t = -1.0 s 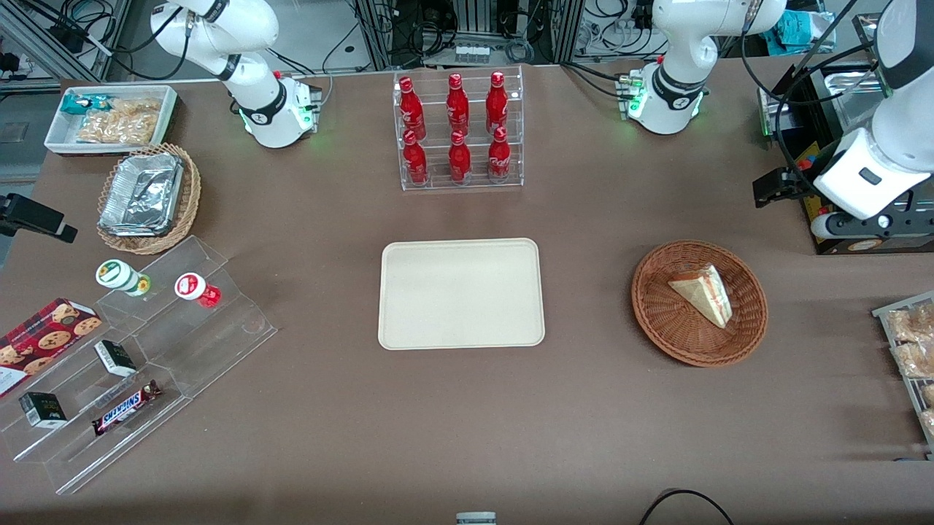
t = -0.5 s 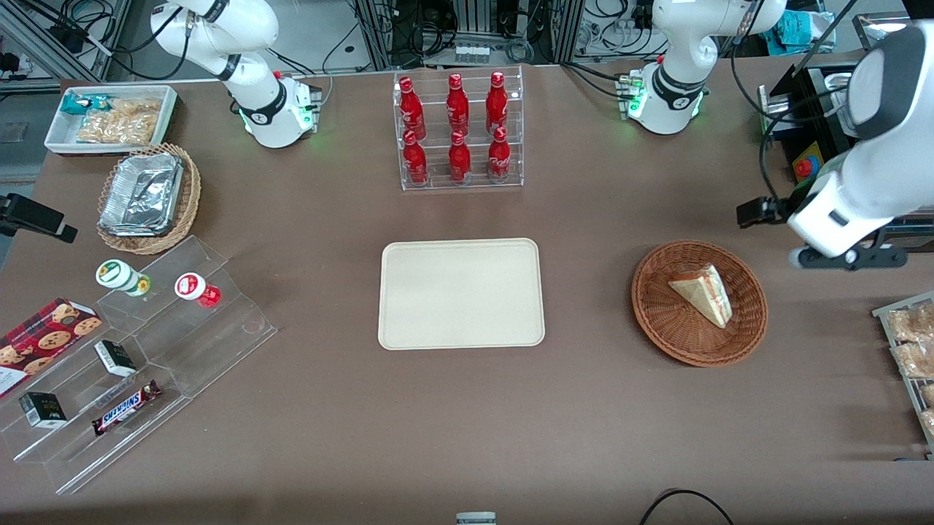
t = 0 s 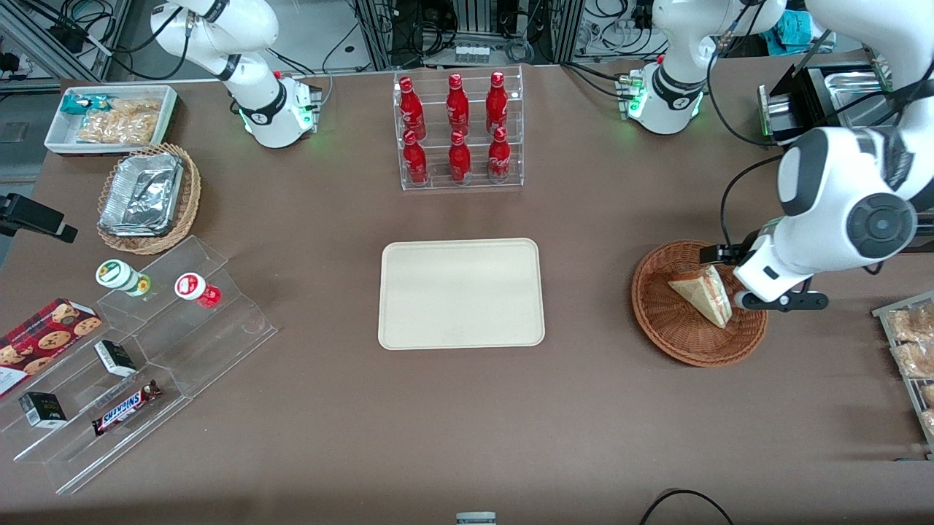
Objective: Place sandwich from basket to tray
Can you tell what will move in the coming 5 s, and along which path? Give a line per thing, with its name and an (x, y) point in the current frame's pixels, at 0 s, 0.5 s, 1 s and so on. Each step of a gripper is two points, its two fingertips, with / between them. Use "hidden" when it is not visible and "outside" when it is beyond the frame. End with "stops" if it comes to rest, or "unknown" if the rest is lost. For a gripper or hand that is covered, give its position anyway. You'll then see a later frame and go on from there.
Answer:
triangular sandwich: (705, 295) (705, 295) (705, 295) (705, 295) (708, 286) (640, 294) (543, 303) (484, 301) (465, 294) (460, 291) (457, 290)
gripper: (709, 259)/(757, 259) (696, 281)/(736, 269) (702, 294)/(726, 264) (695, 294)/(709, 269) (706, 274)/(712, 268) (648, 281)/(655, 279) (548, 284)/(554, 282) (484, 283)/(490, 282) (464, 276)/(470, 275) (451, 277)/(467, 273) (438, 272)/(478, 263)

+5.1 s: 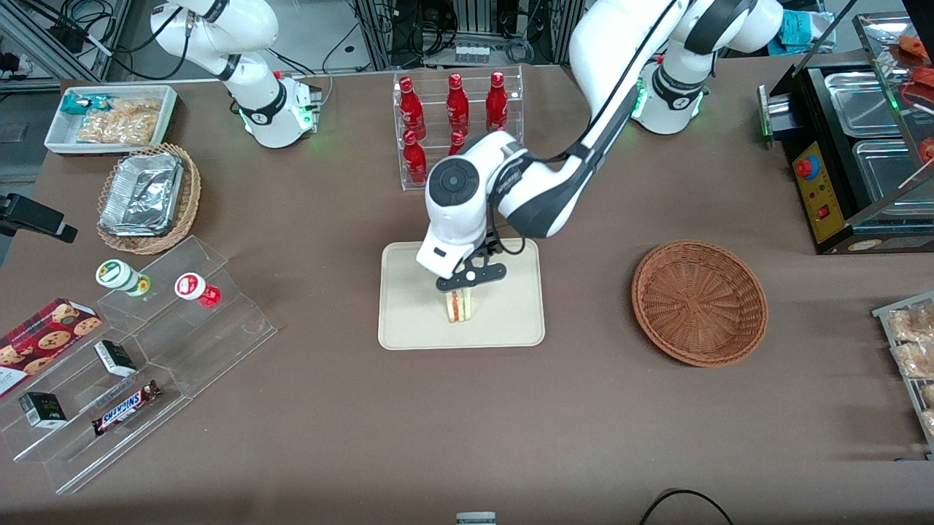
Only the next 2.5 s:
gripper: (444, 269)/(484, 260) (518, 272)/(561, 258) (609, 258)/(656, 250) (698, 214)/(750, 213) (771, 193)/(829, 193) (786, 198)/(846, 197)

